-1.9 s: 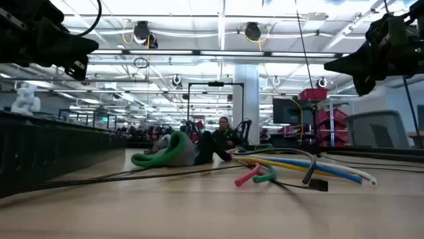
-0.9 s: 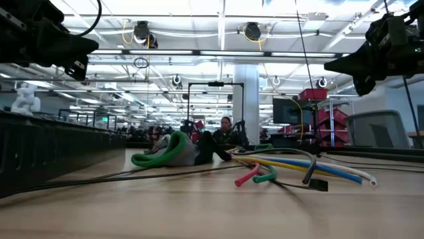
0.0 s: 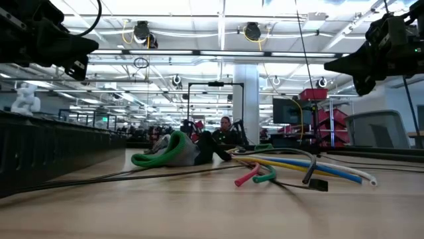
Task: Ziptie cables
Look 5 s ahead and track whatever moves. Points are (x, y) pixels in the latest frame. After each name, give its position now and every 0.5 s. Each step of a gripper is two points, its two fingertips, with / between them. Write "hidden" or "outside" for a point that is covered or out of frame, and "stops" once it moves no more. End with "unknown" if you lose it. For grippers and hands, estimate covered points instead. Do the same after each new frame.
robot's left gripper: (97, 48)/(97, 48) (97, 48)/(97, 48) (97, 48)/(97, 48) (97, 48)/(97, 48) (97, 48)/(97, 48) (97, 48)/(97, 48) (97, 48)/(97, 48) (97, 48)/(97, 48) (100, 29)/(100, 29) outside (186, 8)/(186, 8)

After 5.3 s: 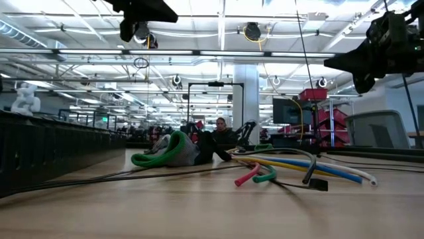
grey and black work glove with green cuff: (182, 150) (182, 150) (182, 150) (182, 150) (171, 149) (153, 148) (150, 145) stops
black slotted cable tray: (63, 147) (63, 147) (63, 147) (63, 147) (59, 147) (53, 147) (51, 147) (50, 147) (50, 147) (79, 152) (114, 158)
black zip tie: (132, 178) (132, 178) (132, 178) (132, 178) (132, 178) (132, 177) (131, 177) (131, 177) (131, 177) (134, 182) (138, 189)
robot's left gripper: (178, 18)/(178, 18) (163, 2)/(163, 2) (148, 40)/(148, 40) (191, 73)/(191, 73) (202, 130)/(202, 130) (146, 176)/(146, 176) (150, 134)/(150, 134) (140, 62)/(140, 62) (18, 85)/(18, 85) outside (55, 175)/(55, 175)
robot's right gripper: (323, 64)/(323, 64) outside (319, 47)/(319, 47) (325, 48)/(325, 48) (326, 47)/(326, 47) (326, 44)/(326, 44) (319, 40)/(319, 40) stops

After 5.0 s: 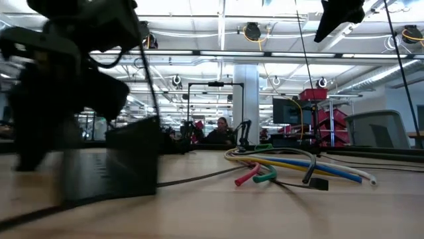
grey and black work glove with green cuff: (152, 145) hidden hidden hidden hidden hidden hidden (219, 145) stops
black slotted cable tray: (114, 158) (209, 149) (207, 149) (207, 149) (197, 148) (183, 146) (169, 145) (158, 143) stops
black zip tie: (138, 189) (284, 199) stops
black zip tie: (289, 185) (311, 185) stops
robot's left gripper: (55, 175)/(55, 175) (166, 151)/(166, 151) (179, 49)/(179, 49) (256, 80)/(256, 80) (206, 154)/(206, 154) (168, 157)/(168, 157) (191, 118)/(191, 118) (216, 49)/(216, 49) (208, 43)/(208, 43) (208, 35)/(208, 35) (208, 35)/(208, 35)
robot's right gripper: (316, 41)/(316, 41) (313, 39)/(313, 39) (313, 39)/(313, 39) (312, 39)/(312, 39) (312, 39)/(312, 39) (312, 39)/(312, 39) (312, 39)/(312, 39) (362, 38)/(362, 38) outside outside outside

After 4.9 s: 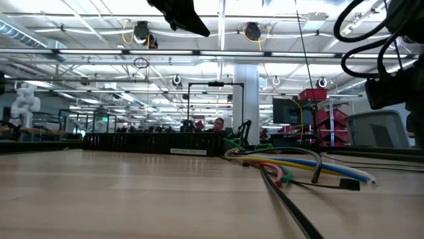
black zip tie: (375, 164) (371, 162) (371, 158) stops
robot's left gripper: (208, 35)/(208, 35) (207, 36)/(207, 36) (205, 30)/(205, 30) (207, 28)/(207, 28) (190, 86)/(190, 86) (201, 80)/(201, 80) (201, 80)/(201, 80) (201, 80)/(201, 80) (199, 82)/(199, 82) (199, 82)/(199, 82) (204, 76)/(204, 76)
robot's right gripper: outside (399, 174)/(399, 174) (327, 129)/(327, 129) (311, 88)/(311, 88) (403, 103)/(403, 103) outside outside outside outside outside outside

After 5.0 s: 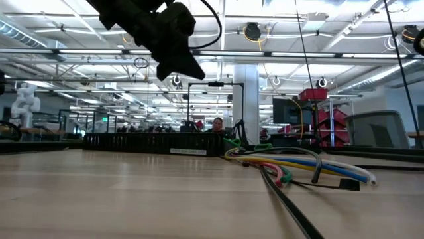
black zip tie: (388, 167) (380, 151) (383, 165) (383, 165) (383, 165) (383, 165) (383, 165) (377, 150) (329, 74) (290, 20) (273, 2)
robot's left gripper: (204, 76)/(204, 76) (225, 28)/(225, 28) (216, 11)/(216, 11) (200, 44)/(200, 44) (198, 52)/(198, 52) (198, 51)/(198, 51) (198, 51)/(198, 51) (202, 47)/(202, 47) (211, 31)/(211, 31) (206, 16)/(206, 16) outside
robot's right gripper: outside outside (333, 74)/(333, 74) (409, 80)/(409, 80) outside outside outside outside (355, 84)/(355, 84) (308, 32)/(308, 32) (262, 12)/(262, 12)

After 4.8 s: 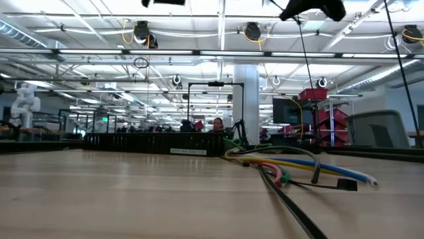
black zip tie: (273, 2) hidden hidden hidden (219, 4) (216, 5) (216, 7) (216, 7) (216, 6) (214, 3) (207, 5)
robot's left gripper: (184, 2)/(184, 2) outside (186, 1)/(186, 1) outside outside outside outside outside outside outside outside
robot's right gripper: (280, 20)/(280, 20) (254, 1)/(254, 1) outside (230, 5)/(230, 5) outside (207, 2)/(207, 2) (207, 4)/(207, 4) (207, 8)/(207, 8) (207, 7)/(207, 9) outside/(206, 10) outside/(206, 17)

